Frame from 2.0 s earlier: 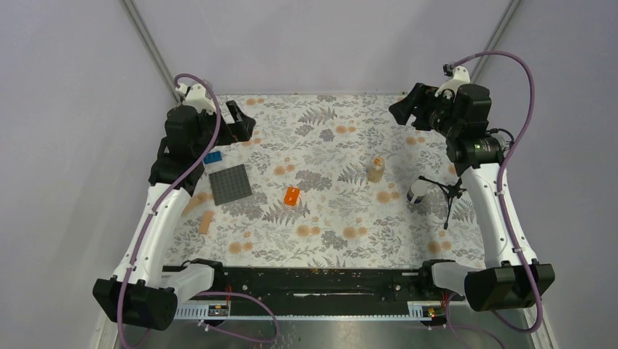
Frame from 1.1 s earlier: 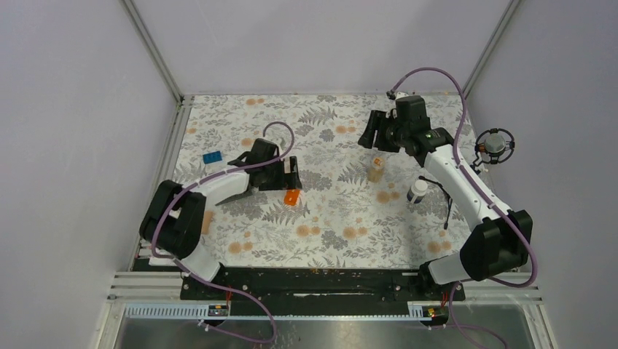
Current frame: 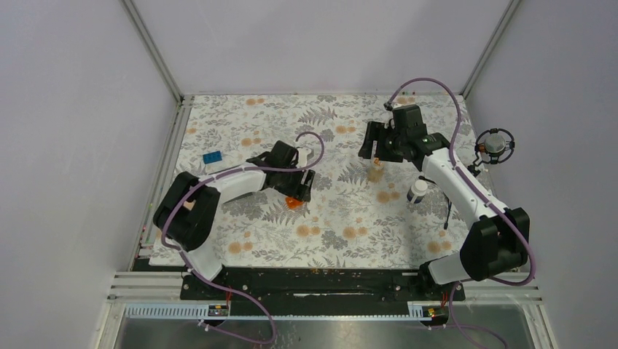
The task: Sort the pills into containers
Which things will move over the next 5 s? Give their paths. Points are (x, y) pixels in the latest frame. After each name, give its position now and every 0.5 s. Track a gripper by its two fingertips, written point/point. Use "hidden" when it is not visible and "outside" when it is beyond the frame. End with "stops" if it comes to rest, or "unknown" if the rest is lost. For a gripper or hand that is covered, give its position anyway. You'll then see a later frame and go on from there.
orange pill box: (294, 201) (295, 201) (295, 201) (296, 204) (295, 205) (296, 206) (300, 205) (302, 198) (294, 168) (289, 162) (288, 160)
robot's left gripper: (294, 192)/(309, 199) (266, 179)/(278, 177) (256, 189)/(267, 185) (256, 189)/(266, 185) (250, 187)/(260, 182) (245, 188)/(255, 183) (243, 189)/(254, 184) (251, 184)/(267, 177) (274, 161)/(287, 152) (284, 158)/(291, 151) (288, 156)/(290, 154)
robot's right gripper: (359, 154)/(378, 156) (312, 167)/(315, 166) (296, 191)/(298, 190) (309, 204)/(313, 202) (301, 207)/(317, 194) (288, 212)/(303, 201) (296, 209)/(304, 205) (300, 201)/(309, 196) (294, 177)/(303, 172) (287, 168)/(296, 163) (286, 166)/(296, 163)

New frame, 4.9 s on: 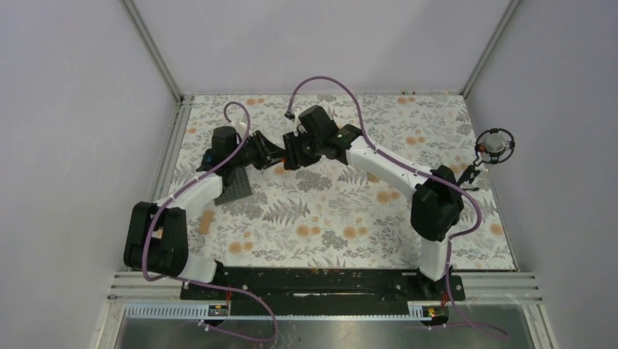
orange pill box: (288, 160) (290, 161) (294, 161) (295, 161) (296, 161) (302, 163) (310, 179) (319, 182) stops
robot's left gripper: (288, 157)/(290, 154) (288, 156)/(291, 154) (288, 155)/(291, 153) (288, 156)/(291, 153) (288, 154)/(291, 152) (281, 159)/(293, 150) (267, 155)/(284, 146) (263, 153)/(282, 145) stops
robot's right gripper: (286, 166)/(296, 163) (288, 167)/(303, 163) (307, 155)/(318, 155) (300, 154)/(312, 154) (299, 157)/(303, 157) (308, 161)/(308, 161) (319, 177)/(319, 177) (319, 178)/(332, 175) (359, 145)/(386, 145) (372, 162)/(393, 164) (371, 164)/(382, 166)

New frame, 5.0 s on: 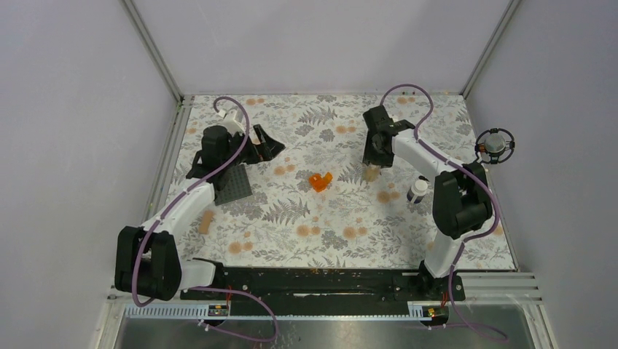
clear pill bottle: (372, 171) (342, 163) (317, 156) (316, 153) (315, 151) (315, 151) (315, 150) (312, 150) (309, 154) (306, 155) (304, 143)
small orange bottle cap: hidden hidden hidden (320, 145) (320, 142) (320, 143) (319, 140) (318, 140) (316, 145) (313, 147) (311, 135)
robot's left gripper: (265, 148)/(284, 146) (305, 148)/(321, 159) (314, 155)/(325, 169) (319, 162)/(325, 171) (320, 155)/(327, 163) (315, 147)/(328, 157) (318, 151)/(326, 158) (316, 149)/(325, 155) (316, 148)/(324, 155) (315, 157)/(317, 165) (305, 143)/(312, 151)
robot's right gripper: (370, 164)/(381, 166) (335, 150)/(344, 151) (322, 153)/(328, 152) (319, 149)/(331, 148) (317, 139)/(325, 141) (319, 141)/(326, 142) (317, 138)/(328, 139) (315, 132)/(323, 134) (315, 136)/(322, 137) (315, 149)/(318, 145) (308, 127)/(326, 128)

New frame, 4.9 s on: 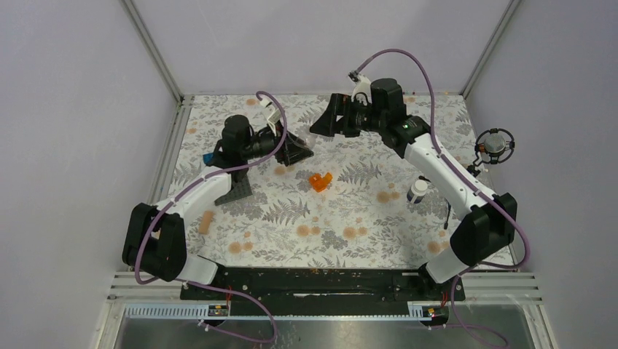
robot's right gripper: (310, 129)/(328, 129) (301, 126)/(317, 131) (303, 133)/(310, 134) (307, 145)/(319, 138) (299, 129)/(309, 129) (302, 136)/(309, 135) (303, 136)/(316, 129) (301, 129)/(309, 129) (307, 142)/(316, 133) (295, 135)/(313, 133) (307, 135)/(322, 135)

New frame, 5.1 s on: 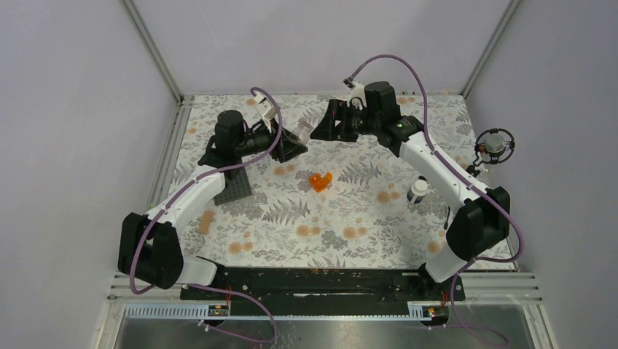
clear pill bottle: (300, 140) (300, 140) (300, 143) (299, 147) (299, 150) (301, 153) (302, 159) (303, 169) hidden hidden hidden
small orange bottle cap: (310, 135) (308, 132) (306, 134) (305, 137) (308, 135) (315, 130) hidden hidden hidden (366, 182) (366, 182)
robot's left gripper: (300, 139)/(307, 147) (300, 137)/(307, 146) (303, 143)/(309, 153) (303, 146)/(308, 155) (303, 148)/(308, 158) (308, 155)/(310, 165) (304, 158)/(309, 168) (301, 175)/(308, 185) (304, 181)/(311, 191) stops
robot's right gripper: (311, 135)/(326, 136) (306, 132)/(318, 131) (300, 130)/(308, 129) (302, 133)/(312, 130) (303, 138)/(309, 135) (314, 137)/(318, 131) (331, 130)/(340, 127) (358, 168)/(369, 167) (361, 184)/(376, 183) (361, 179)/(382, 178) (372, 168)/(394, 171)

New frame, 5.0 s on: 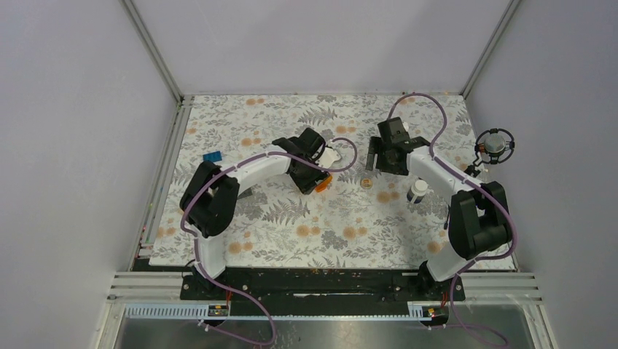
clear pill bottle: hidden hidden hidden hidden hidden hidden hidden hidden (309, 165) (306, 116) (304, 101)
robot's left gripper: (302, 181)/(309, 192) (300, 183)/(307, 194) (301, 183)/(308, 195) (299, 182)/(305, 195) (298, 180)/(304, 193) (298, 179)/(303, 192) (296, 180)/(302, 193) (293, 179)/(300, 191) (291, 171)/(301, 181) (299, 110)/(313, 120) (306, 99)/(319, 110)
robot's right gripper: (372, 168)/(394, 171) (375, 171)/(397, 175) (375, 173)/(397, 177) (375, 173)/(397, 178) (375, 174)/(397, 178) (375, 174)/(396, 178) (375, 174)/(396, 178) (374, 174)/(395, 178) (367, 174)/(388, 178) (364, 177)/(384, 180) (358, 182)/(375, 181)

